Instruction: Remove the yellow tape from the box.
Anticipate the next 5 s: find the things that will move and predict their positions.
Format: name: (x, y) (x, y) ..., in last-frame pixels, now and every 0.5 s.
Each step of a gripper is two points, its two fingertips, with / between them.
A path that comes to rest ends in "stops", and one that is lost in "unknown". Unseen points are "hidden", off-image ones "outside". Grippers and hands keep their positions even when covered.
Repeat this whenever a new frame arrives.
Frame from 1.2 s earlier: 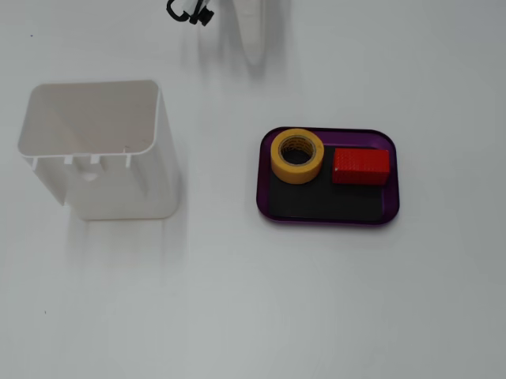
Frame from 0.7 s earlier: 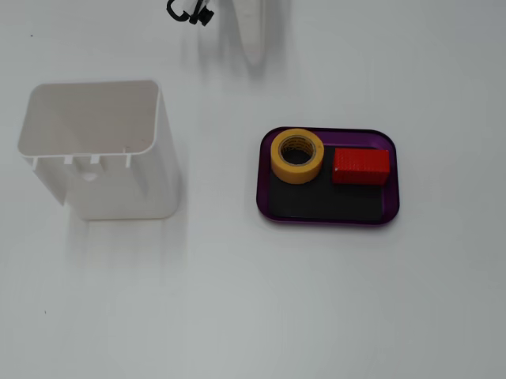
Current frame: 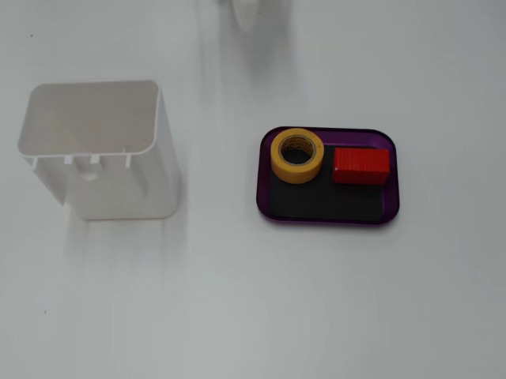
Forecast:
yellow tape roll: (297, 156) (297, 156) (297, 156) (297, 156) (297, 156) (298, 158) (299, 160) (299, 160) (299, 156) (297, 133) (296, 110)
white robot gripper: (247, 28)/(244, 23) (276, 64)/(268, 52) (310, 104)/(294, 82) (314, 139)/(300, 116) (302, 153)/(289, 130) (298, 156)/(287, 133) (299, 157)/(287, 134) (297, 156)/(287, 134) (298, 155)/(287, 133) (295, 130)/(286, 110) (292, 106)/(284, 88)

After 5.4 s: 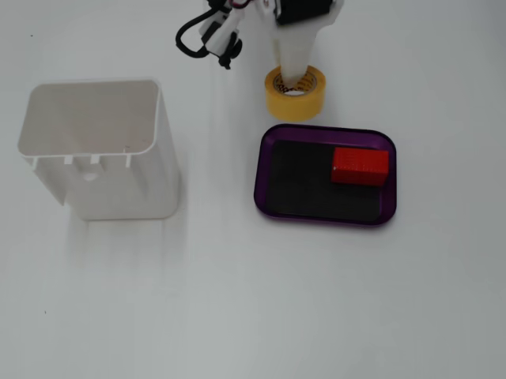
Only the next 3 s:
yellow tape roll: (295, 92) (281, 88) (279, 90) stops
white robot gripper: (289, 87)/(283, 69) (277, 84)/(272, 68) outside outside (247, 63)/(247, 56) (243, 67)/(243, 60) (244, 66)/(244, 60)

